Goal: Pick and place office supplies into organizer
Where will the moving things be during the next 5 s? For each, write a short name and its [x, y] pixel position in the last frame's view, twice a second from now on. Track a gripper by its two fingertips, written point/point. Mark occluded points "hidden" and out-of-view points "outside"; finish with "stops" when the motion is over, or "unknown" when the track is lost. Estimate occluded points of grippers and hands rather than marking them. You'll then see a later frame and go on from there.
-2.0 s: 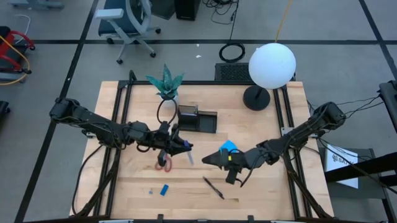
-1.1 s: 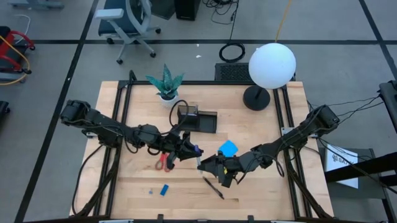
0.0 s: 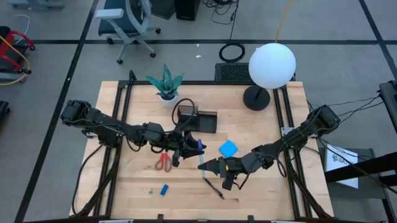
white pen with blue cap: [202, 157] [202, 151] [203, 138] [200, 126] [199, 118] [203, 110] [198, 111] stops
robot's left gripper: [205, 149]/[203, 154] [200, 143]/[198, 151] [189, 137]/[189, 145] [178, 136]/[178, 143] [173, 129]/[173, 136] [173, 120]/[174, 127] [177, 114]/[179, 121] [175, 115]/[176, 121] stops
robot's right gripper: [198, 164]/[198, 164] [199, 159]/[199, 159] [201, 143]/[201, 142] [196, 125]/[196, 124] [195, 116]/[195, 115] [198, 106]/[198, 104] [189, 108]/[190, 107] [190, 106]/[191, 105] [189, 107]/[191, 102] [189, 108]/[190, 104] [190, 114]/[191, 109]

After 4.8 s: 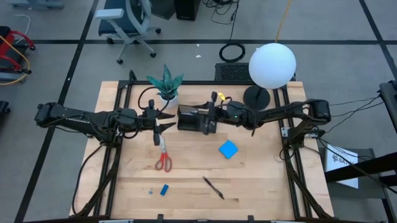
robot's left gripper: [175, 116]/[176, 123] [175, 119]/[176, 125] [175, 124]/[175, 131] [174, 131]/[174, 138] stops
robot's right gripper: [190, 112]/[191, 107] [189, 120]/[190, 115] [191, 141]/[192, 136] [196, 157]/[196, 151] [202, 173]/[203, 168] [209, 182]/[212, 178] [213, 183]/[215, 179] [210, 185]/[213, 181] [213, 188]/[215, 184] stops

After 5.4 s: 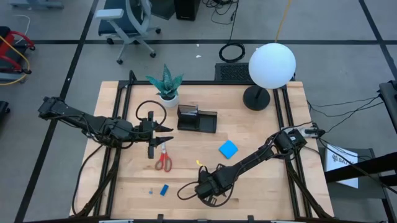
black pen: hidden hidden hidden [196, 159] [187, 151] [188, 147] [188, 142] stops
robot's left gripper: [173, 130]/[174, 137] [173, 130]/[174, 137] [173, 130]/[174, 137] [174, 133]/[173, 140] [173, 135]/[173, 142] [175, 132]/[176, 139] [177, 130]/[178, 137] [186, 132]/[186, 139] [191, 131]/[191, 138] [191, 134]/[191, 137] [191, 136]/[191, 138]
robot's right gripper: [214, 186]/[216, 182] [215, 185]/[215, 184] [210, 180]/[210, 179] [196, 157]/[196, 157] [186, 150]/[186, 149] [192, 142]/[192, 141] [189, 136]/[189, 135] [189, 137]/[189, 137] stops

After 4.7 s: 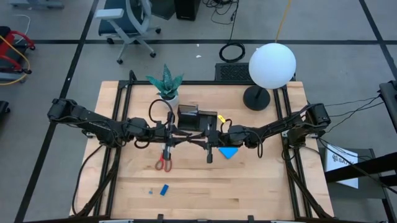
black pen: [188, 139] [187, 141] [184, 147] [184, 151] [189, 155] [189, 154] [191, 153] [191, 153] [191, 153] [193, 153] [196, 154]
robot's left gripper: [191, 136]/[191, 138] [189, 137]/[188, 139] [187, 141]/[187, 143] [187, 139]/[186, 141] [193, 143]/[193, 145] [195, 144]/[194, 145] [196, 142]/[195, 143] [196, 141]/[195, 142] [195, 143]/[195, 145] [198, 144]/[197, 145] [202, 145]/[202, 147]
robot's right gripper: [188, 139]/[188, 138] [190, 143]/[190, 138] [198, 160]/[197, 157] [196, 158]/[196, 161] [191, 153]/[190, 156] [190, 154]/[190, 157] [191, 159]/[191, 162] [191, 158]/[190, 161] [192, 154]/[191, 157] stops

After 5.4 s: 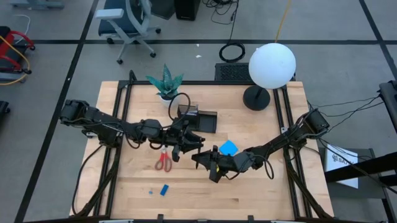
black pen: [198, 154] [201, 150] [202, 138] [202, 127] [197, 122] [195, 117] [193, 112] stops
robot's left gripper: [204, 142]/[202, 147] [202, 141]/[200, 149] [195, 133]/[195, 143] [181, 122]/[183, 132] [166, 114]/[168, 123] [165, 114]/[167, 123] [165, 114]/[167, 123] [165, 114]/[167, 123] [165, 115]/[167, 124] [167, 124]/[166, 133] [166, 135]/[165, 144]
robot's right gripper: [192, 155]/[192, 155] [194, 153]/[193, 154] [199, 140]/[199, 140] [198, 120]/[198, 119] [186, 115]/[187, 114] [185, 107]/[185, 105] [186, 102]/[186, 101] [186, 103]/[187, 100] [185, 104]/[186, 99] [184, 108]/[186, 103] [188, 110]/[189, 105]

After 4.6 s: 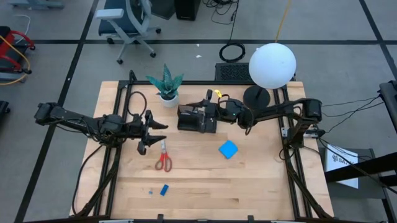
red-handled scissors: [163, 155] [163, 155] [163, 155] [163, 155] [163, 155] [163, 155] [161, 157] [162, 156] [163, 157] [167, 165] [166, 166]
robot's left gripper: [168, 127]/[166, 137] [165, 138]/[163, 147] [163, 151]/[161, 160] [158, 161]/[156, 169] [159, 166]/[157, 174] [158, 165]/[156, 174] [157, 169]/[157, 171] [159, 170]/[158, 171] [161, 173]/[161, 173] [165, 174]/[165, 174] [162, 172]/[162, 173]
robot's right gripper: [185, 109]/[186, 104] [188, 110]/[189, 105] [188, 111]/[189, 106] [188, 112]/[189, 107] [188, 112]/[189, 107] [188, 112]/[189, 107] [188, 112]/[189, 107] [188, 112]/[189, 107] [192, 115]/[193, 110] [197, 128]/[197, 123] [198, 135]/[198, 130]

